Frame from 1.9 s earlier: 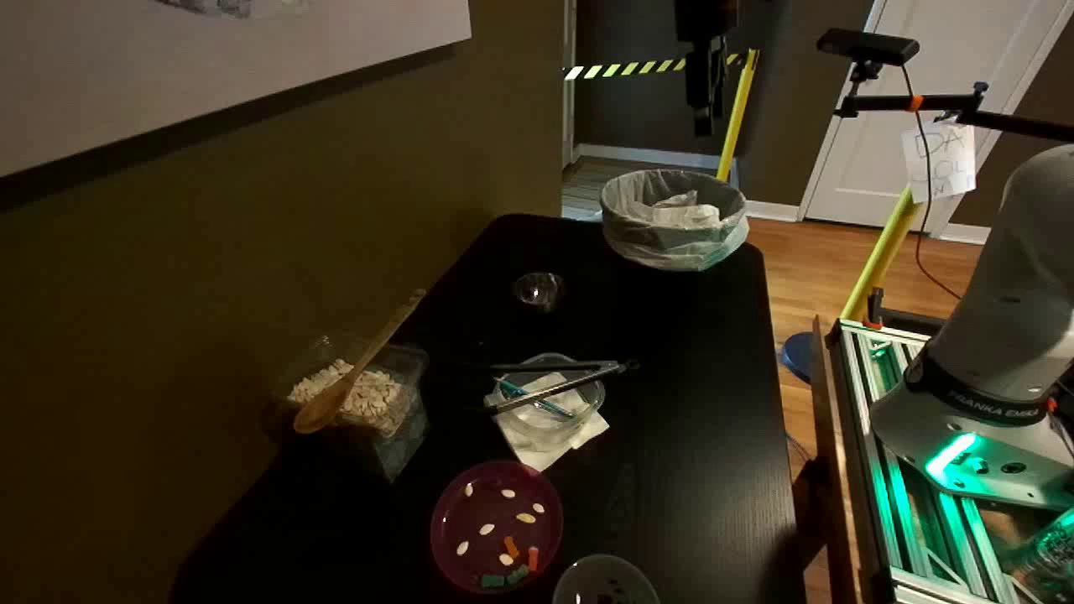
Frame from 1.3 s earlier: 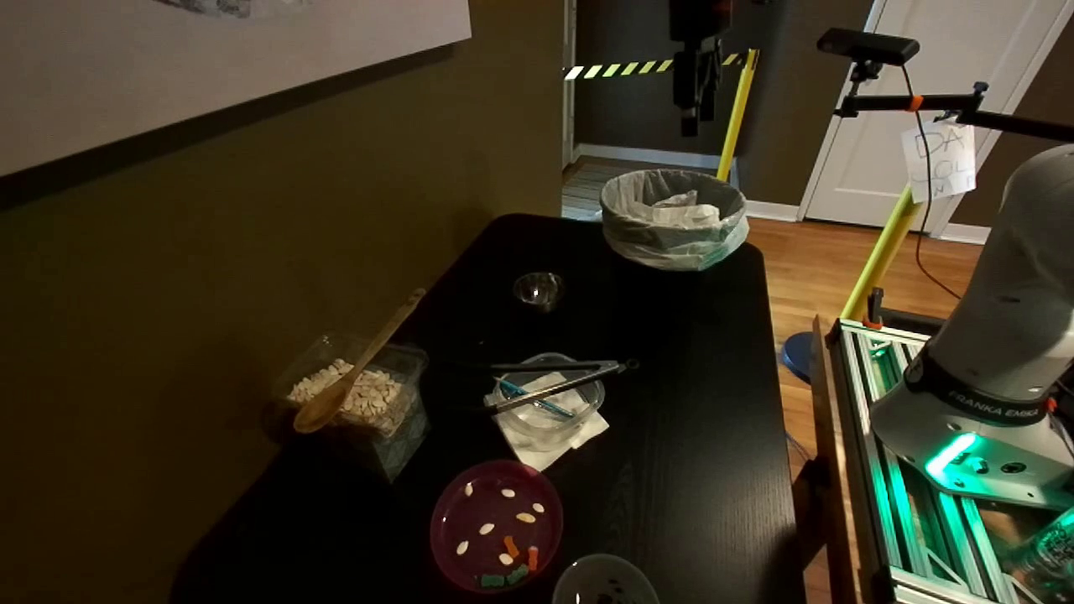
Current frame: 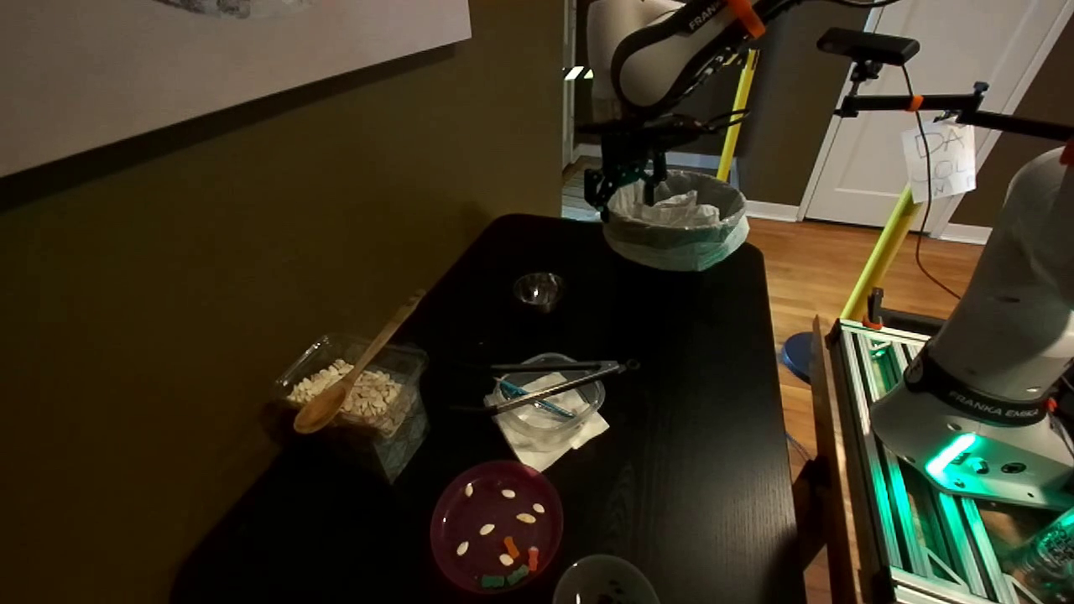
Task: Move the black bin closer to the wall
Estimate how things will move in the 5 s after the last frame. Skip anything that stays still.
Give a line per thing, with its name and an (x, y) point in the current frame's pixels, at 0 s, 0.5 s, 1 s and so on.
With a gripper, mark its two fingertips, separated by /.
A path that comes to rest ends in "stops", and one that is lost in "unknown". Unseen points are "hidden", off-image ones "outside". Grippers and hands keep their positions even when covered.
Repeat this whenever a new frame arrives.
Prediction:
black bin with white liner: (670, 243) (670, 243) (670, 243) (670, 243) (670, 243) (670, 243) (669, 243) (668, 240) (674, 208) (679, 177) (667, 177)
gripper: (648, 204)/(608, 220) (654, 213)/(618, 234) (647, 207)/(612, 230) (637, 187)/(604, 213) (632, 194)/(598, 220) (628, 204)/(595, 229) (621, 218)/(600, 231) (614, 227)/(612, 228) (616, 209)/(614, 210) (651, 171)/(650, 173) (665, 165)/(665, 167)

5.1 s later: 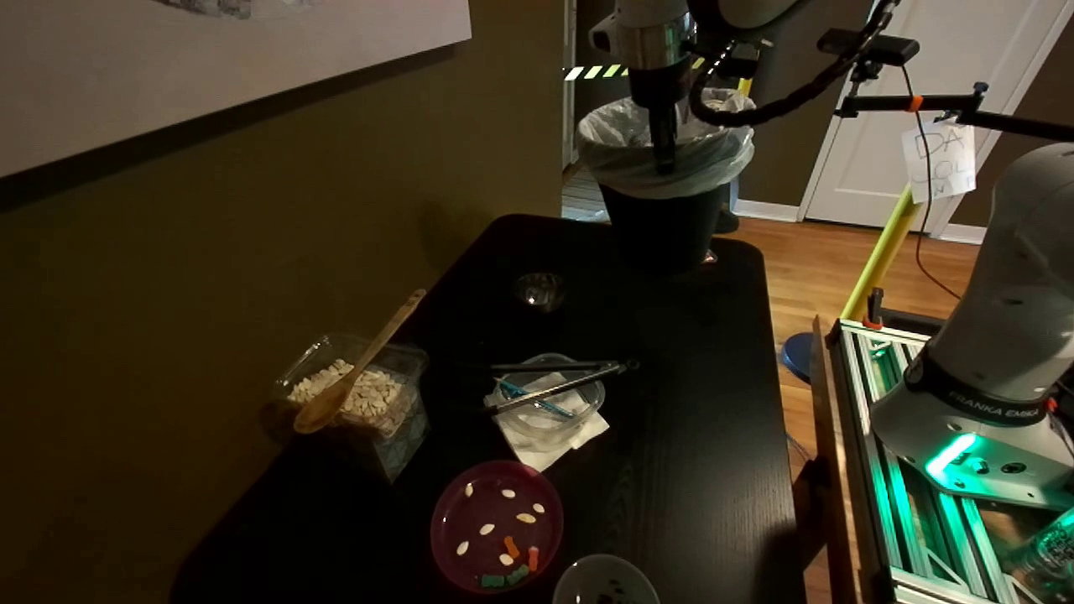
black bin with white liner: (663, 178) (608, 186) (535, 198) (500, 216) (491, 228) (483, 241) (475, 253) (488, 243) (506, 237) (509, 239) (491, 252)
small shiny bowl: (539, 292) (539, 292) (539, 292) (539, 292) (540, 292) (540, 292) (540, 292) (548, 290) (566, 285) stops
gripper: (666, 167)/(666, 169) (622, 177)/(622, 179) (554, 185)/(555, 187) (517, 212)/(518, 214) (507, 225)/(507, 227) (504, 236)/(504, 238) (490, 252)/(490, 254) (501, 244)/(501, 247) (512, 239)/(512, 241) (513, 242)/(513, 245) (498, 255)/(498, 258)

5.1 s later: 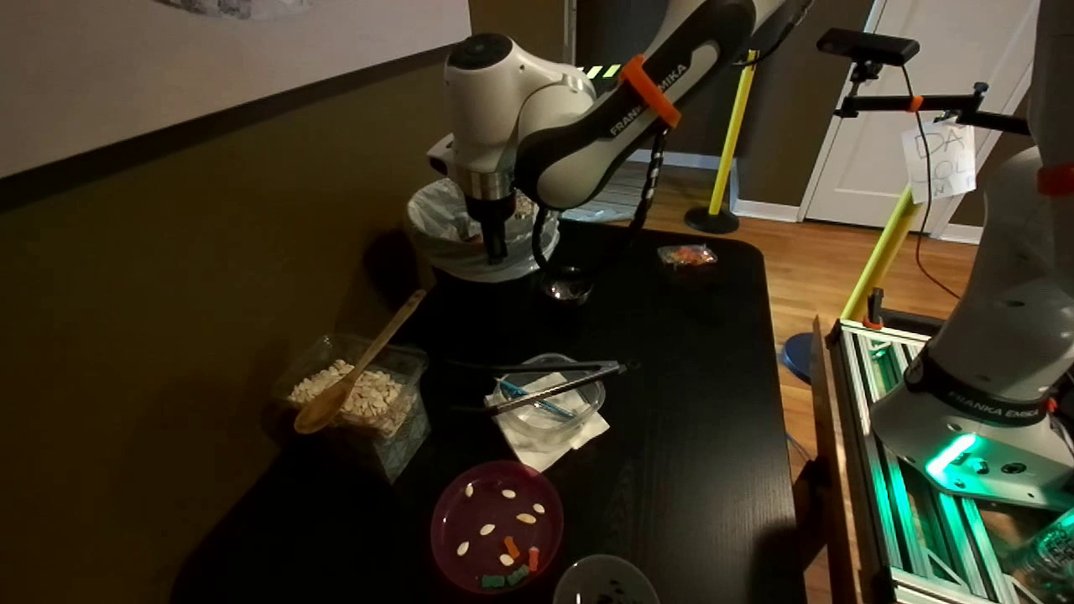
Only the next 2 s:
gripper: (495, 257)/(495, 259) (491, 254)/(494, 264) (479, 220)/(487, 251) (486, 158)/(485, 196) (501, 150)/(496, 186)

